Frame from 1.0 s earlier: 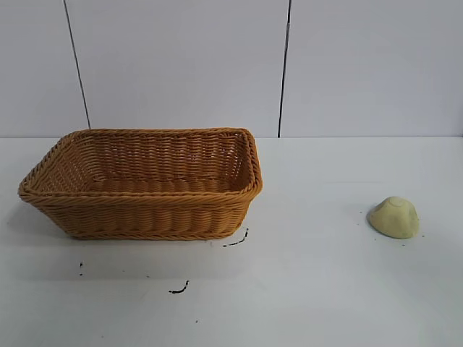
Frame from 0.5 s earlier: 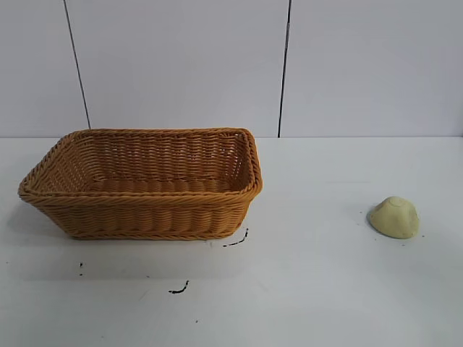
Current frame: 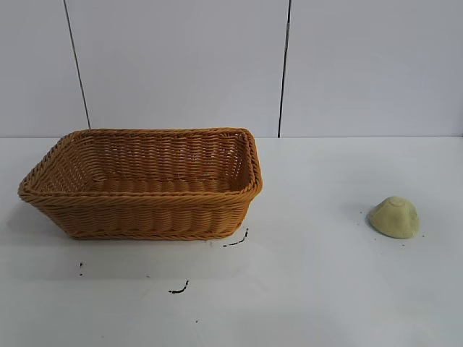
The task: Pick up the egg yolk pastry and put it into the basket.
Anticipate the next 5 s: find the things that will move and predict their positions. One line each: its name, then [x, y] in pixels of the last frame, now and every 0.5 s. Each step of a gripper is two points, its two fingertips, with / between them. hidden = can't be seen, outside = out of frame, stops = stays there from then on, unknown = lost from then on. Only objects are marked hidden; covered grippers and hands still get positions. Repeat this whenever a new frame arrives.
pale yellow egg yolk pastry: [394, 218] [394, 218] [394, 218] [394, 218] [395, 218] [396, 218] [408, 177] [387, 127] [346, 87] [221, 108] [161, 166]
robot's right gripper: outside outside [437, 154]/outside [405, 202]/[444, 197] [391, 216]/[428, 212] [392, 219]/[418, 217] [409, 183]/[419, 182] [417, 107]/[427, 106] [343, 82]/[352, 81] [206, 108]/[215, 106] [158, 168]/[167, 165]

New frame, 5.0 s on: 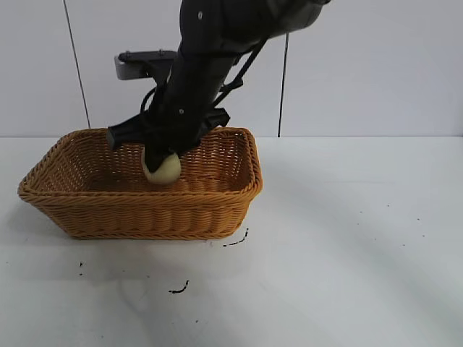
pale yellow egg yolk pastry: [161, 164] [162, 186] stops
robot's right gripper: [157, 163]/[166, 159] [149, 178]/[177, 166] [155, 92]/[188, 86] [288, 79]/[317, 74] [384, 76]/[417, 73] [435, 65]/outside outside stops

